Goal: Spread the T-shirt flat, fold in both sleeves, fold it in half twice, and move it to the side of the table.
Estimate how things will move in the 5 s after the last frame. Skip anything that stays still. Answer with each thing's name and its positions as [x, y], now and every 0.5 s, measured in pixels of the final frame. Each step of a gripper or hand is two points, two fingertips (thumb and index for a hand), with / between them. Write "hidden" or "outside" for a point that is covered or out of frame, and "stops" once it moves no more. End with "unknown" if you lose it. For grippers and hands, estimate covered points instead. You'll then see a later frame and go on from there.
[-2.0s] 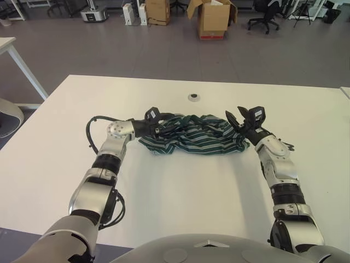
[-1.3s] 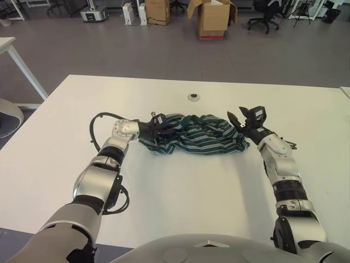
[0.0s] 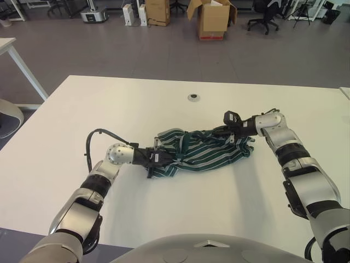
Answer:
green striped T-shirt: [201, 151] [194, 103] [199, 49] [197, 41] [194, 44] [196, 118] [197, 165] [196, 185] [197, 190] [199, 190] [209, 184]
left gripper: [176, 157]/[176, 159] [165, 78]/[166, 81] outside outside [152, 0]/[153, 1] [164, 116]/[165, 118] [161, 185]/[156, 197] [167, 156]/[166, 165] [154, 159]/[156, 163] [158, 111]/[162, 119] [167, 108]/[170, 116]
right gripper: [212, 131]/[212, 134] [242, 66]/[241, 69] [270, 0]/[269, 0] outside [262, 0]/[261, 0] [258, 100]/[258, 102] [249, 170]/[251, 179] [239, 172]/[240, 179] [247, 183]/[246, 188] [247, 136]/[245, 140] [232, 135]/[232, 138]

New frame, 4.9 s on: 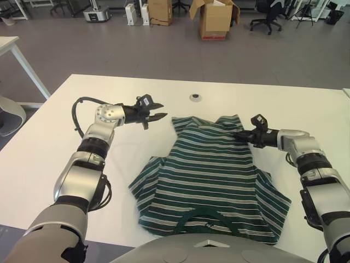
green striped T-shirt: [209, 184] [211, 184] [218, 177] [227, 181] [236, 184] [231, 182] [224, 175] [227, 181] [195, 167] [193, 166] [192, 166]
white VR controller: hidden [85, 70] [45, 61] hidden hidden [103, 19] hidden hidden hidden hidden hidden
left gripper: [164, 106]/[168, 114] [177, 119]/[177, 127] [164, 119]/[164, 124] [172, 127]/[173, 134] [180, 135]/[181, 145] [179, 127]/[180, 136] [176, 105]/[179, 117] [183, 167]/[182, 178] [156, 136]/[154, 146] [125, 149]/[127, 154] [111, 161]/[114, 165]
right gripper: [234, 134]/[234, 138] [225, 136]/[225, 139] [249, 134]/[249, 136] [248, 145]/[248, 148] [247, 156]/[247, 160] [241, 157]/[240, 162] [226, 135]/[226, 138] [234, 128]/[233, 131] [238, 131]/[235, 135] [242, 136]/[239, 139] [246, 139]/[243, 141]
human hand: outside [140, 47]/[66, 90] [80, 39]/[36, 71] outside outside outside outside outside outside outside outside

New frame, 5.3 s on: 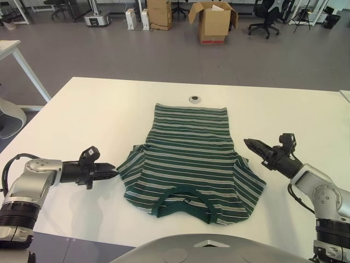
green striped T-shirt: [192, 166] [192, 166] [192, 165] [193, 165] [193, 164] [193, 164] [194, 164] [199, 163] [203, 162] [201, 161] [198, 161]
left gripper: [116, 167]/[119, 173] [121, 169]/[121, 172] [134, 166]/[134, 168] [147, 162]/[147, 164] [153, 157]/[154, 160] [150, 152]/[151, 155] [147, 149]/[148, 151] [148, 153]/[149, 155] [149, 156]/[150, 158] [151, 159]/[153, 161] [153, 159]/[155, 162]
right gripper: [247, 139]/[244, 140] [246, 141]/[243, 142] [245, 142]/[242, 144] [244, 143]/[241, 145] [247, 151]/[243, 153] [253, 168]/[250, 171] [260, 180]/[257, 183] [264, 170]/[262, 172] [269, 159]/[267, 162] [247, 158]/[245, 160] [220, 157]/[219, 159]

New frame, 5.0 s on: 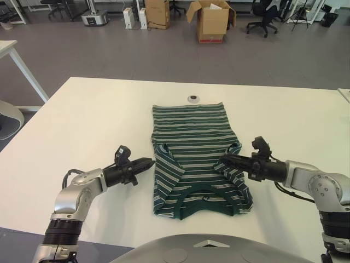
green striped T-shirt: [198, 161] [198, 161] [198, 162] [196, 162] [196, 155] [197, 144] [199, 129] [198, 127] [198, 127] [196, 138] [195, 150]
left gripper: [153, 159]/[155, 162] [148, 165]/[150, 171] [162, 194]/[166, 181] [169, 191]/[170, 189] [171, 152]/[171, 153] [171, 123]/[172, 125] [170, 109]/[171, 111] [159, 115]/[160, 118] [171, 104]/[174, 114] [195, 117]/[199, 129] [209, 138]/[211, 151]
right gripper: [220, 157]/[219, 159] [257, 148]/[249, 154] [242, 194]/[234, 179] [229, 189]/[228, 187] [231, 154]/[231, 155] [231, 125]/[231, 128] [227, 106]/[227, 109] [231, 90]/[228, 92] [224, 111]/[220, 116] [214, 112]/[210, 118] [208, 114]/[204, 121]

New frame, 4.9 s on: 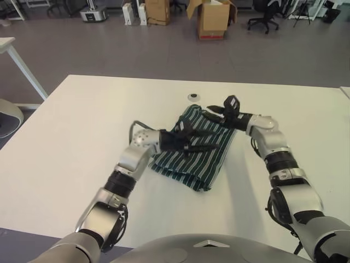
green striped T-shirt: [195, 149] [196, 152] [194, 152] [194, 152] [194, 152] [196, 159] [198, 167] [196, 153] [196, 152] [69, 138] [54, 146]
left gripper: [215, 133]/[219, 146] [182, 157]/[179, 172] [156, 129]/[157, 145] [165, 158]/[168, 162] [174, 186]/[179, 179] [171, 175]/[174, 173] [168, 164]/[168, 167] [171, 140]/[171, 142] [195, 134]/[195, 141] [71, 140]/[72, 146] [152, 93]/[158, 93]
right gripper: [207, 107]/[202, 114] [215, 143]/[212, 150] [232, 142]/[229, 152] [225, 164]/[221, 165] [217, 186]/[213, 179] [222, 174]/[220, 172] [227, 162]/[227, 164] [209, 130]/[209, 133] [231, 98]/[228, 100] [255, 100]/[253, 101] [249, 98]/[244, 97]

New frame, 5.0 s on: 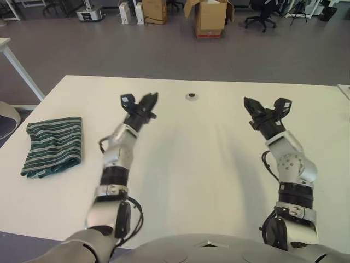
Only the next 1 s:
left gripper: [152, 93]/[158, 93] [173, 116]/[180, 115] [175, 118]/[182, 117]
right gripper: [249, 98]/[244, 97] [243, 117]/[237, 116] [247, 122]/[241, 121]

